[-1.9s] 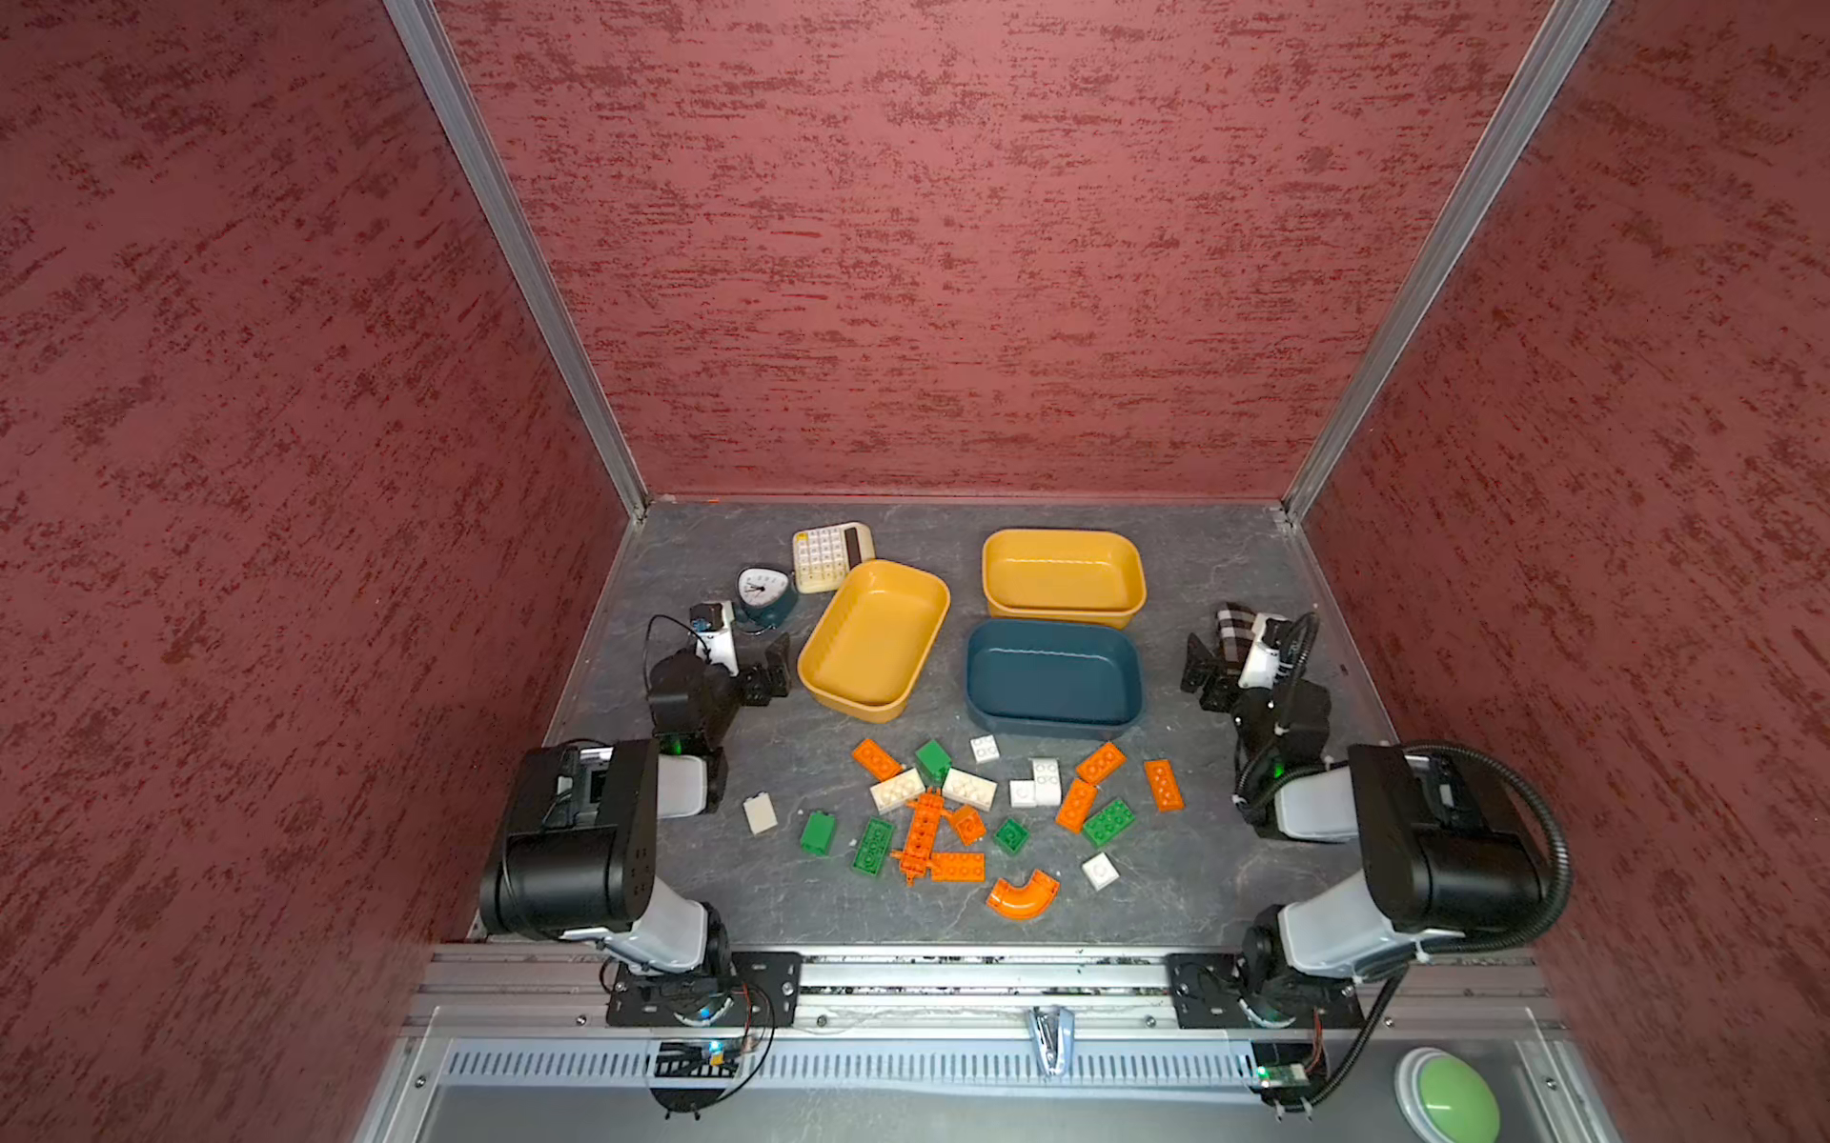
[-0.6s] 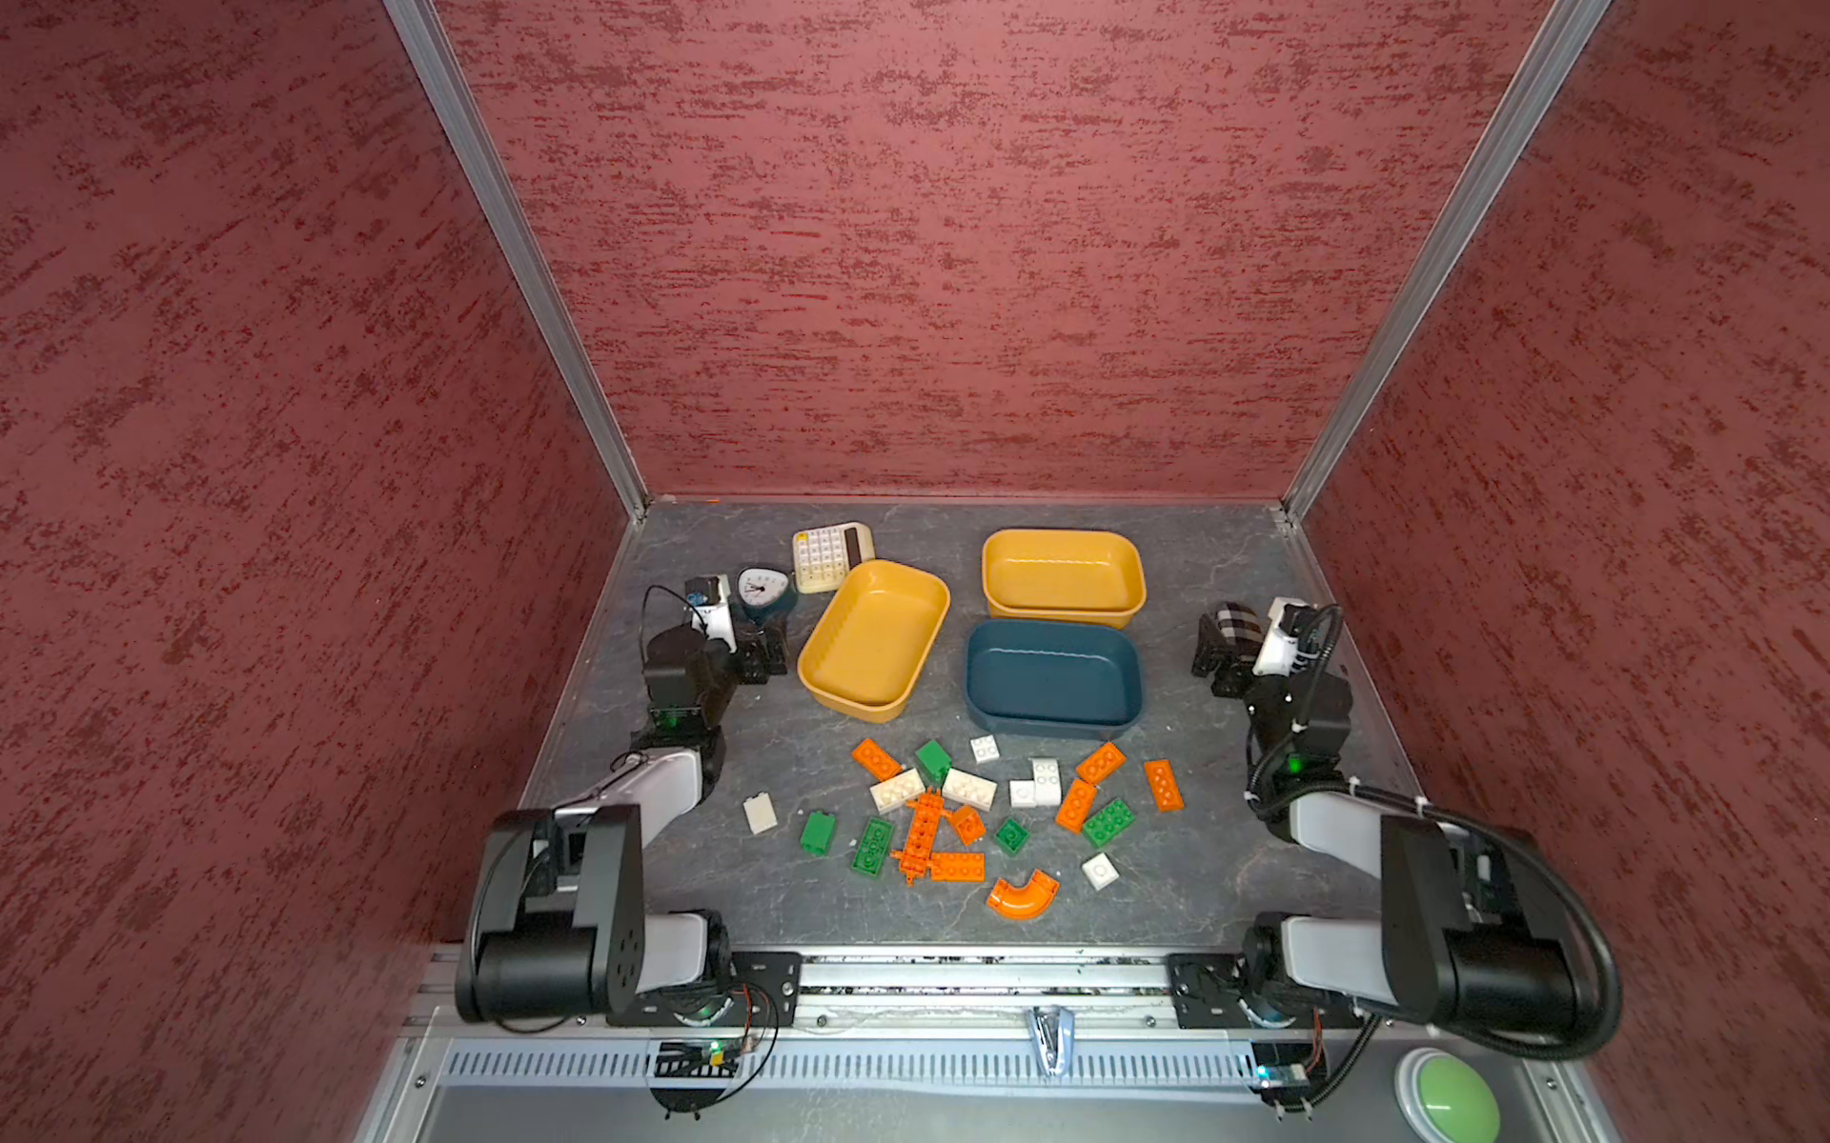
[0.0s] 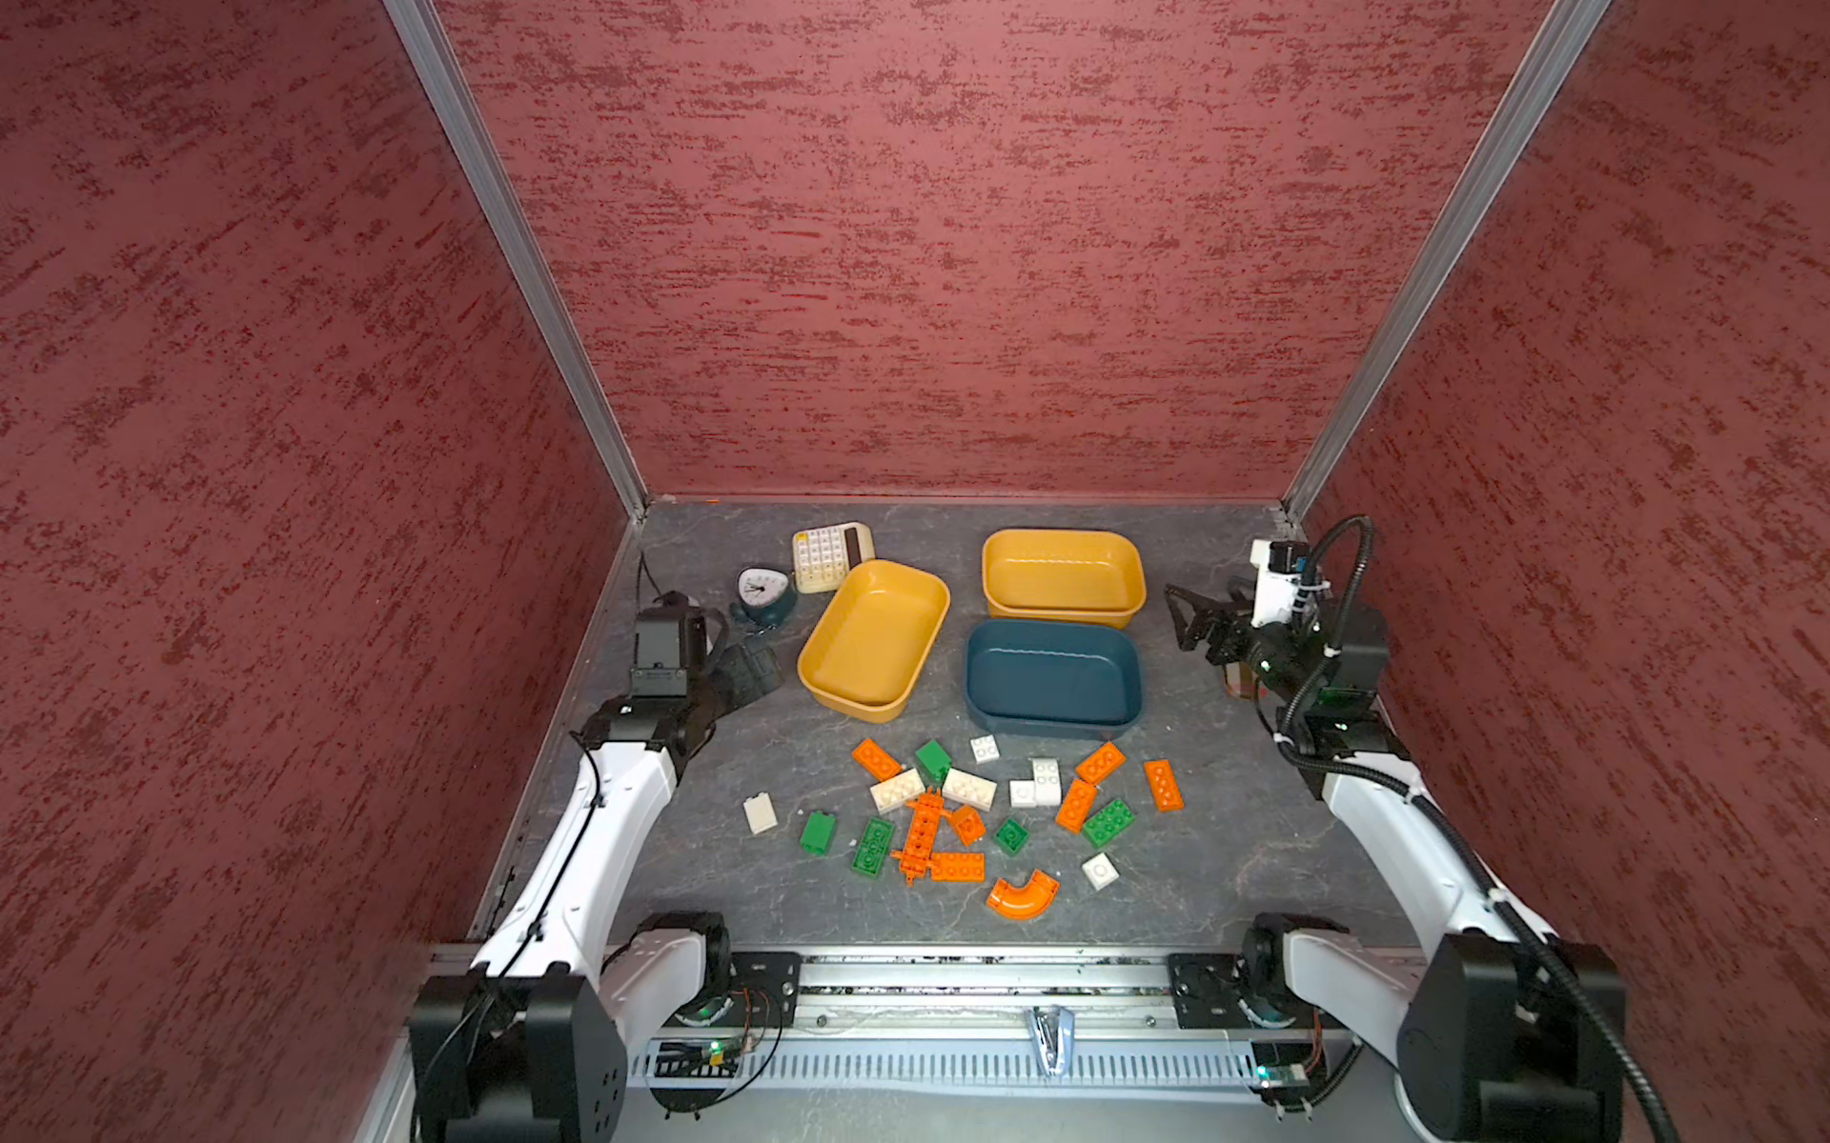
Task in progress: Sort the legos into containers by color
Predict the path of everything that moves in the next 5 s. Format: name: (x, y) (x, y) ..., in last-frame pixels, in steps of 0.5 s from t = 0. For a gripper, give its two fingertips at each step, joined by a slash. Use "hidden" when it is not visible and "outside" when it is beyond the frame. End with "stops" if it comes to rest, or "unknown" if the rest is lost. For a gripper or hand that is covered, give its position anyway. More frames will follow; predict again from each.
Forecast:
small white square brick: (761, 814) (761, 814) (761, 814) hidden hidden (884, 603) hidden (886, 603) (886, 603) hidden hidden
robot's left gripper: (707, 689)/(773, 657) (725, 812)/(780, 769) (747, 827)/(779, 805) (762, 762)/(784, 749) (833, 616)/(855, 612) (869, 589)/(899, 593) (850, 627)/(897, 632) (806, 796)/(859, 796) (800, 840)/(833, 838) (837, 776)/(861, 775) (932, 612)/(955, 613)
robot's right gripper: (1167, 588)/(1224, 581) (1101, 654)/(1147, 638) (1075, 686)/(1118, 666) (1071, 685)/(1112, 664) (1050, 675)/(1082, 653) (1045, 672)/(1079, 650) (1042, 676)/(1076, 655) (1035, 684)/(1065, 663) (1035, 692)/(1066, 670) (1038, 678)/(1072, 655) (1056, 643)/(1095, 625)

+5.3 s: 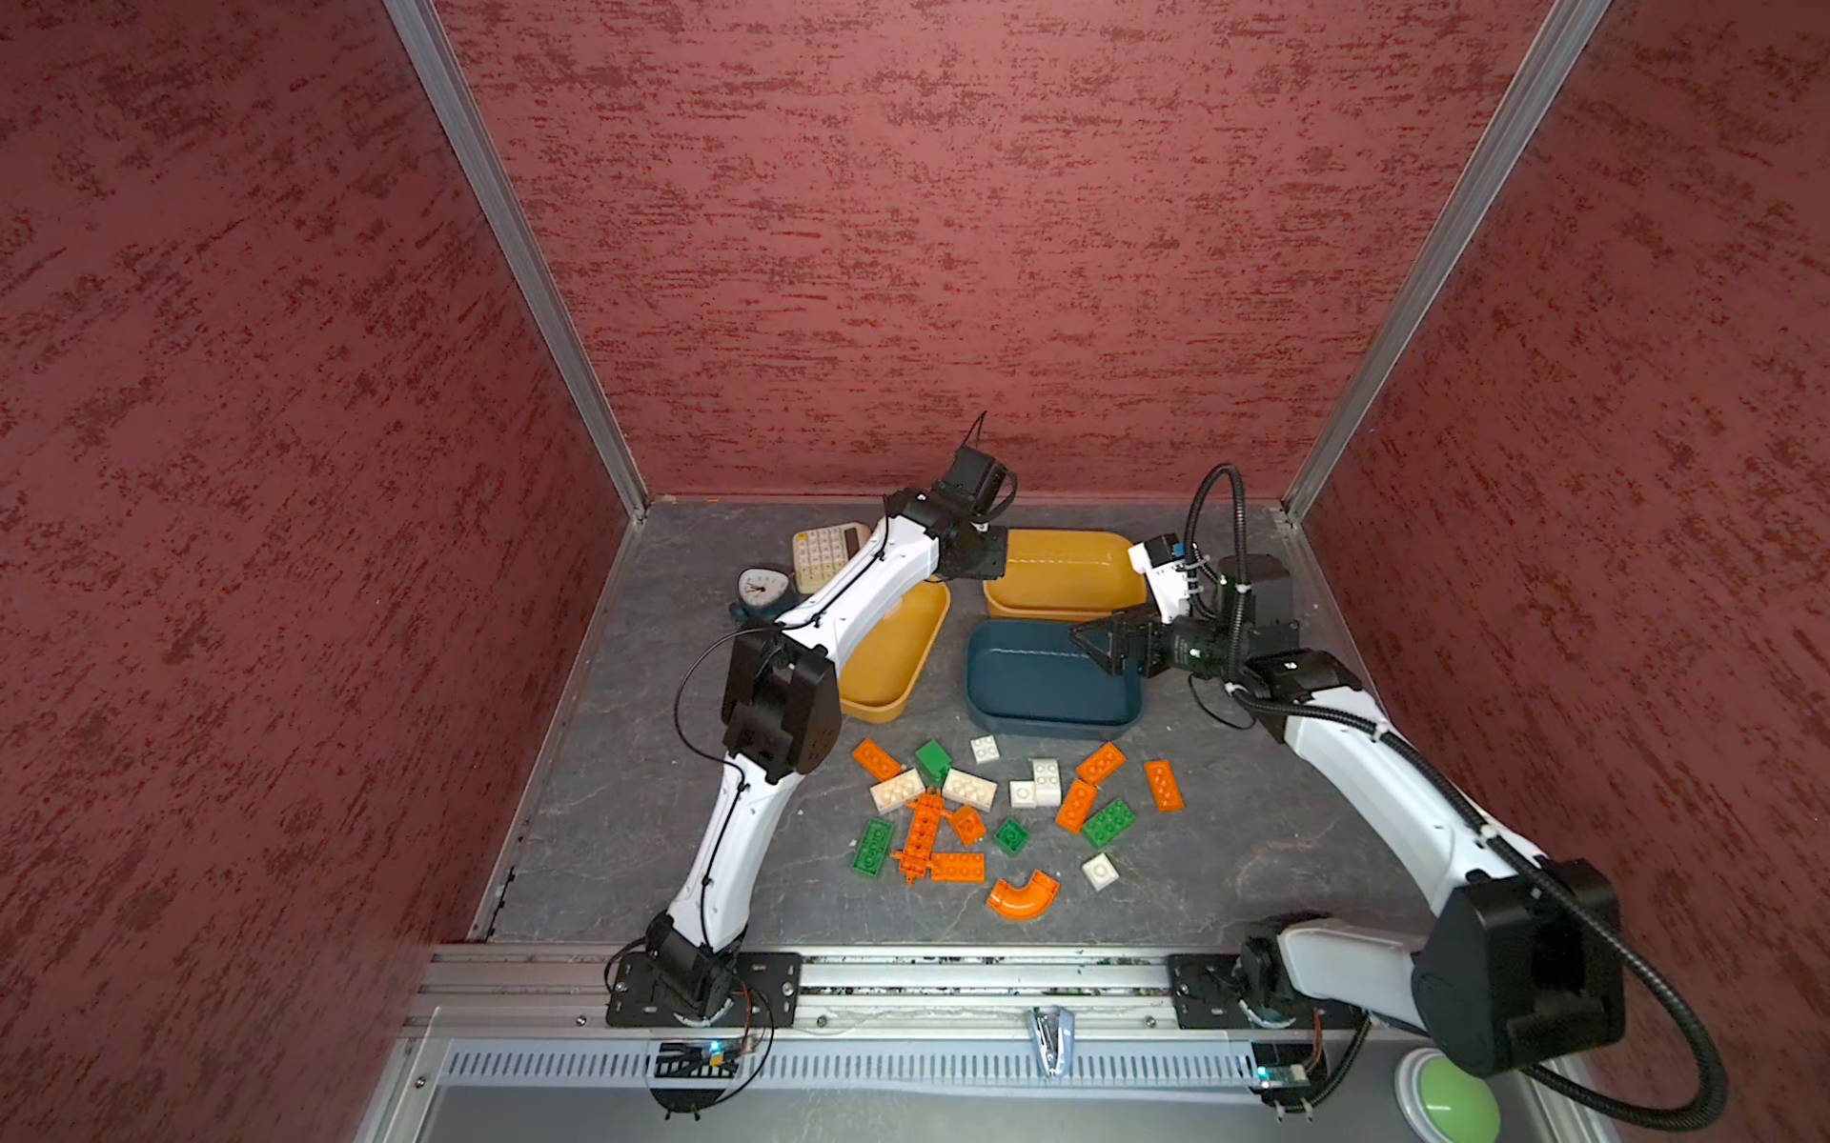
orange rectangular brick: (875, 760) (875, 760) (875, 760) (875, 760) (875, 760) hidden hidden hidden hidden hidden (1009, 672)
robot's left gripper: (972, 560)/(993, 561) (1001, 551)/(1020, 552) (989, 564)/(1028, 567) (918, 654)/(967, 653) (872, 745)/(921, 722) (855, 776)/(895, 748) (860, 776)/(894, 751) (856, 776)/(874, 763) (838, 764)/(857, 752) (944, 652)/(966, 650) (1003, 641)/(1028, 643)
robot's right gripper: (1069, 631)/(1110, 617) (1079, 626)/(1123, 612) (1078, 626)/(1122, 612) (1073, 636)/(1112, 621) (1061, 659)/(1097, 643) (1060, 664)/(1095, 648) (1060, 666)/(1095, 648) (1059, 667)/(1093, 649) (1055, 667)/(1089, 649) (1059, 662)/(1097, 646) (1074, 649)/(1117, 637)

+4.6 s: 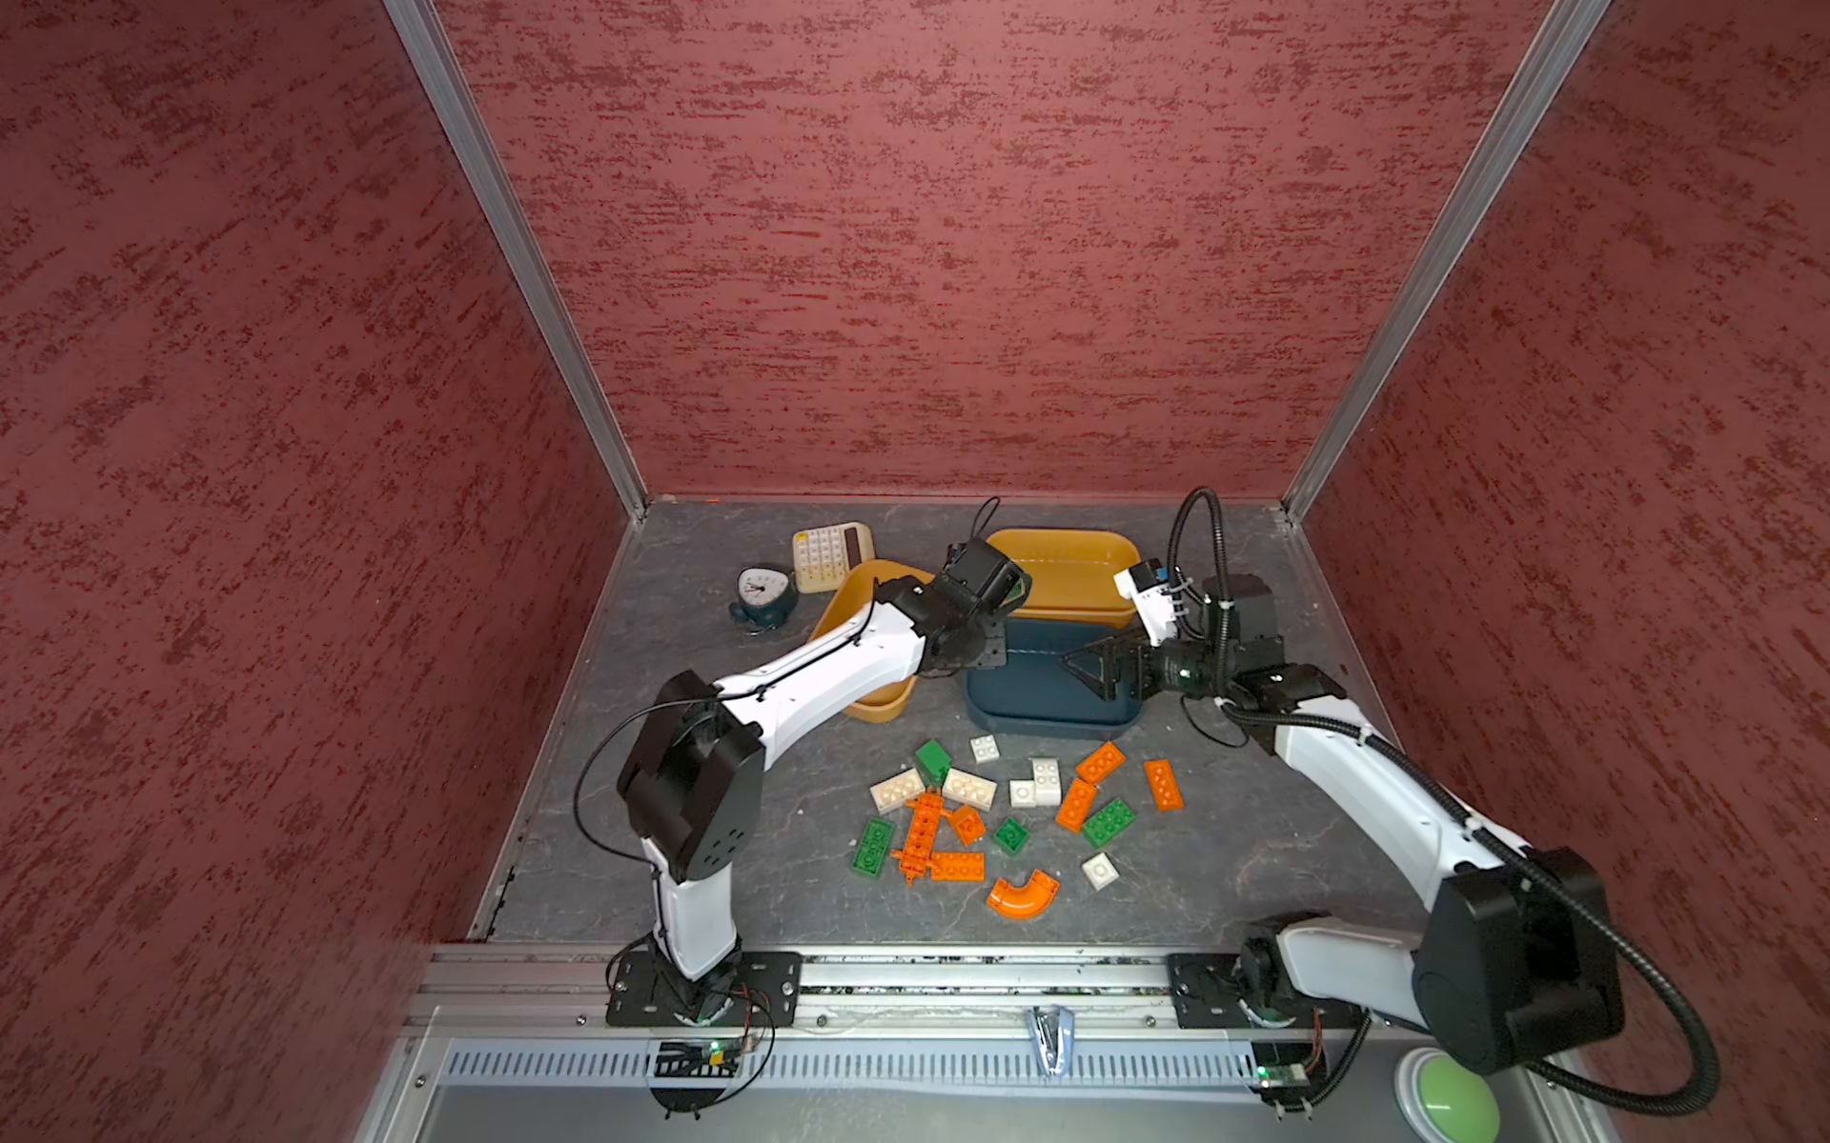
robot's left gripper: (967, 646)/(989, 645) (997, 639)/(1027, 641) (938, 672)/(984, 678) (880, 748)/(927, 774) (870, 776)/(903, 810) (874, 779)/(897, 804) (886, 773)/(901, 789) (903, 699)/(920, 714) (855, 620)/(875, 625) (845, 617)/(878, 625) (860, 670)/(901, 678)

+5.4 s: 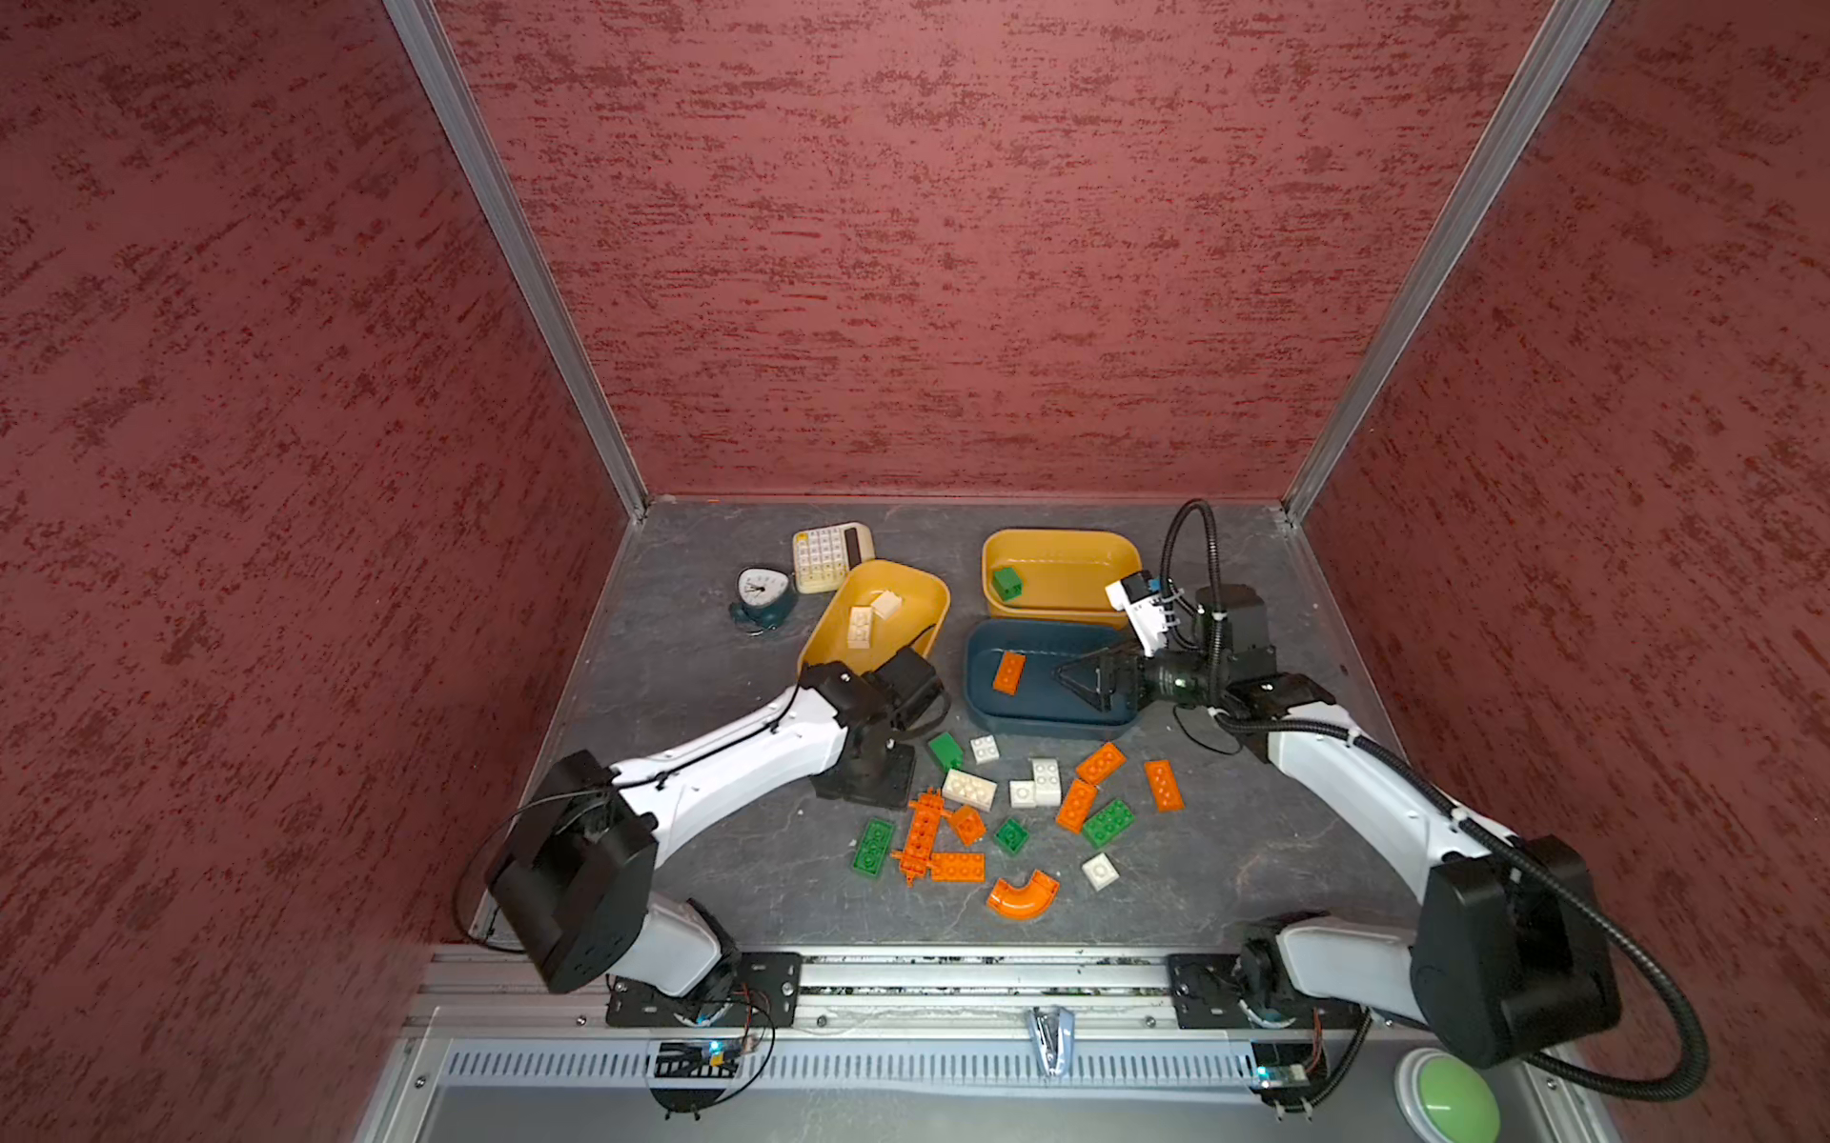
long green brick: (872, 846) hidden hidden hidden hidden hidden hidden (1044, 583) stops
robot's left gripper: (849, 790)/(895, 798) (837, 876)/(881, 880) (842, 850)/(881, 851) (851, 833)/(876, 834) (887, 680)/(911, 680) (984, 582)/(1004, 581) (1026, 555)/(1044, 553) (1019, 566)/(1055, 567) (983, 642)/(1027, 648) (939, 731)/(983, 723) (920, 751)/(958, 739)
robot's right gripper: (1052, 672)/(1085, 657) (1043, 679)/(1076, 663) (1043, 681)/(1076, 665) (1043, 681)/(1075, 665) (1043, 659)/(1075, 643) (1053, 628)/(1094, 617) (1067, 624)/(1112, 615) (1069, 630)/(1115, 621) (1067, 636)/(1113, 624) (1066, 648)/(1109, 637) (1065, 652)/(1107, 641)

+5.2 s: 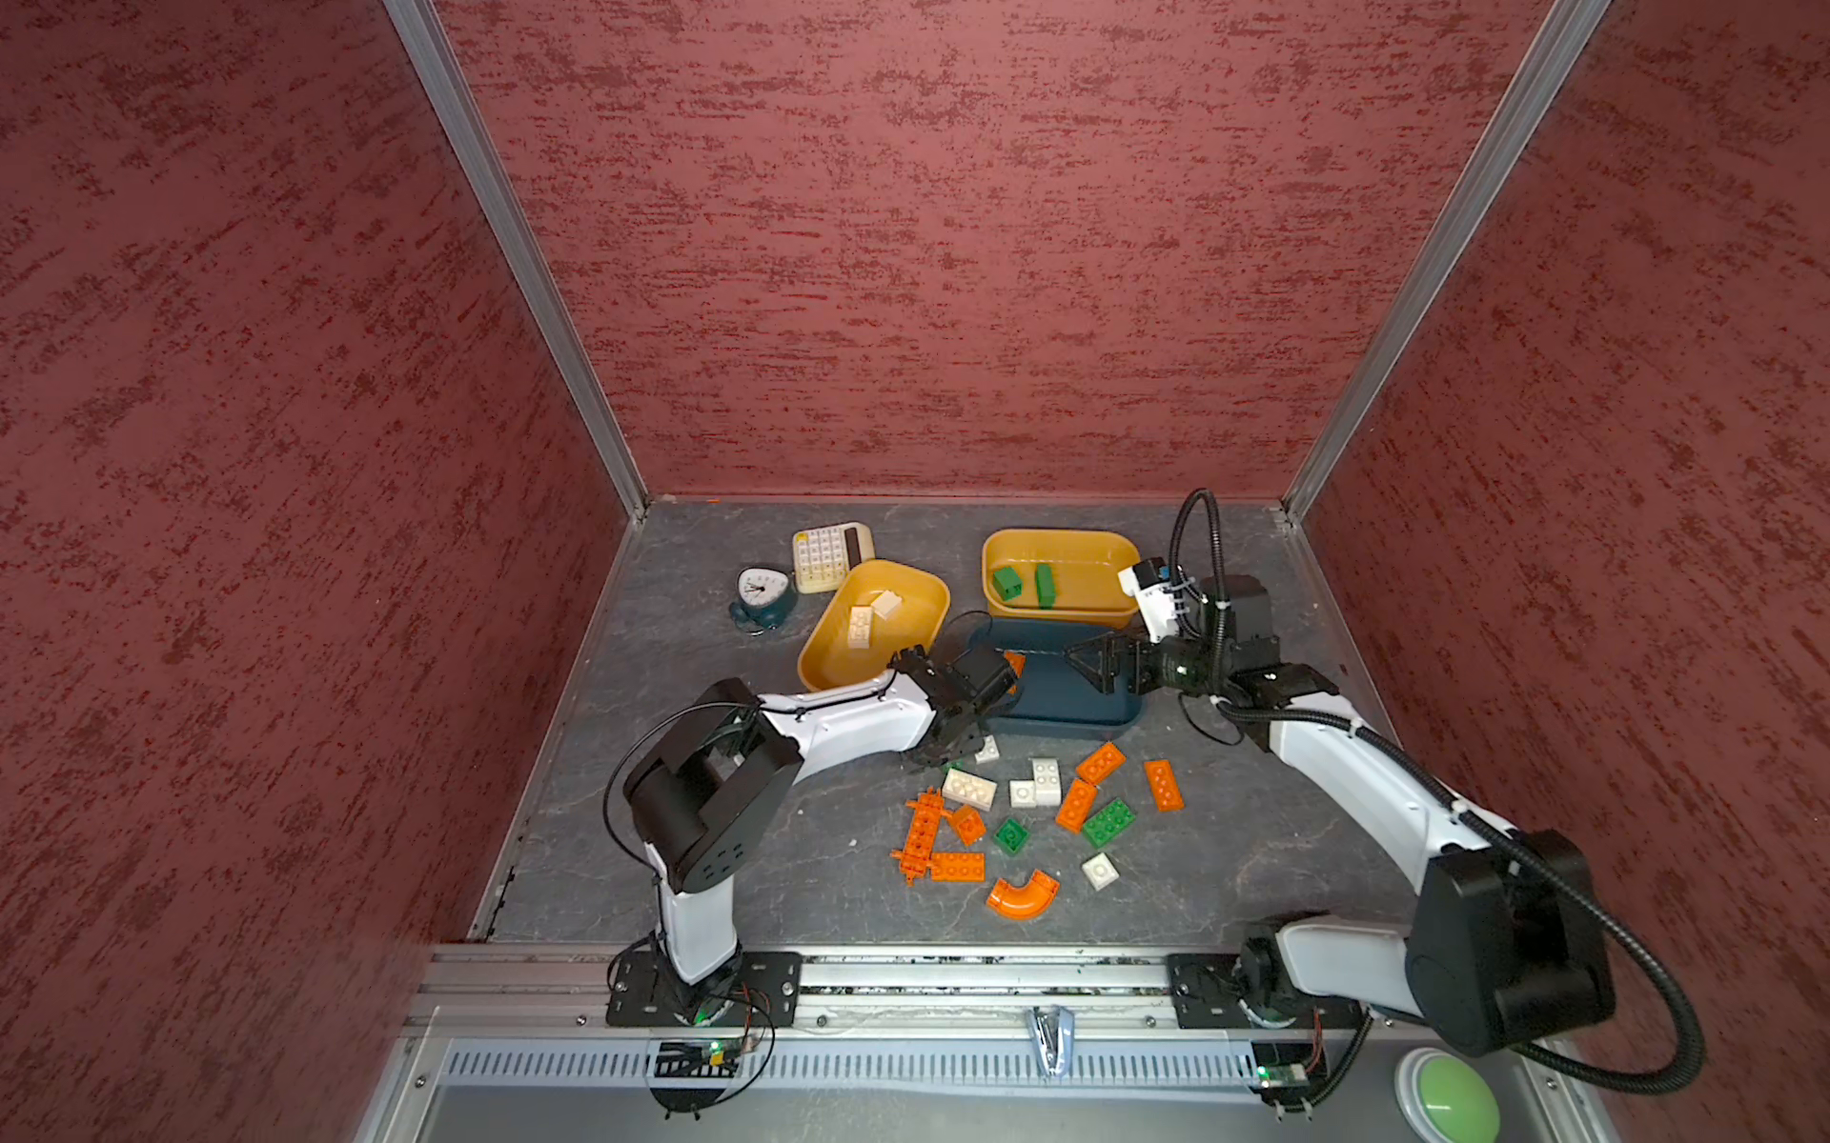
long orange chassis piece: (921, 834) (921, 834) (921, 834) (921, 834) (921, 834) (921, 834) (921, 834) (921, 834) (921, 834) (920, 824) (937, 753)
robot's left gripper: (920, 751)/(957, 739) (923, 754)/(945, 748) (937, 661)/(960, 657) (988, 589)/(1009, 586) (1035, 554)/(1054, 552) (1020, 567)/(1053, 568) (986, 609)/(1025, 616) (937, 765)/(982, 774) (903, 830)/(946, 837) (908, 831)/(931, 835) (930, 743)/(954, 746)

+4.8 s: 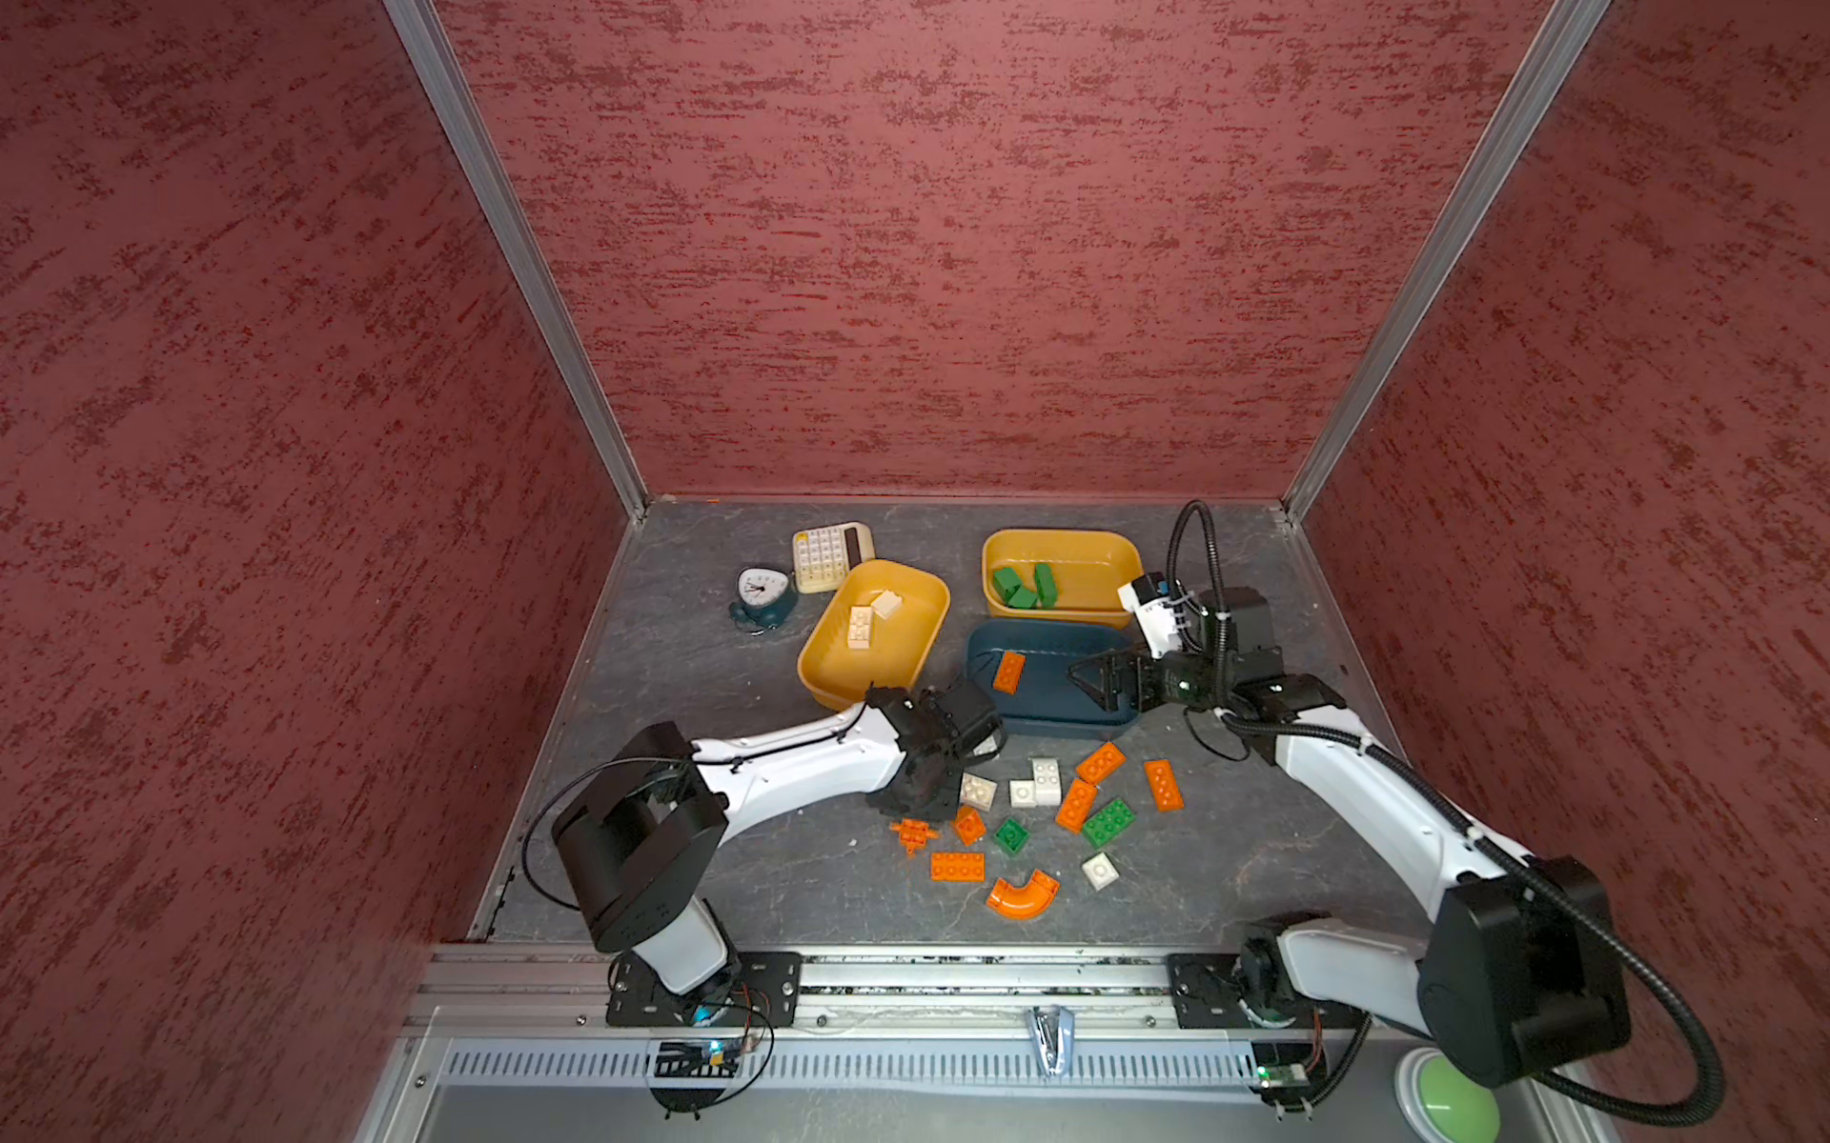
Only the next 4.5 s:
long orange chassis piece: (918, 809) (984, 700) (1025, 667) stops
robot's left gripper: (908, 802)/(931, 806) (989, 667)/(1013, 669) (1038, 647)/(1059, 648) (1030, 657)/(1056, 658) (1023, 649)/(1060, 652) (957, 753)/(1001, 759) (931, 790)/(976, 783) (938, 797)/(980, 769) (940, 806)/(978, 775) (933, 814)/(965, 789)

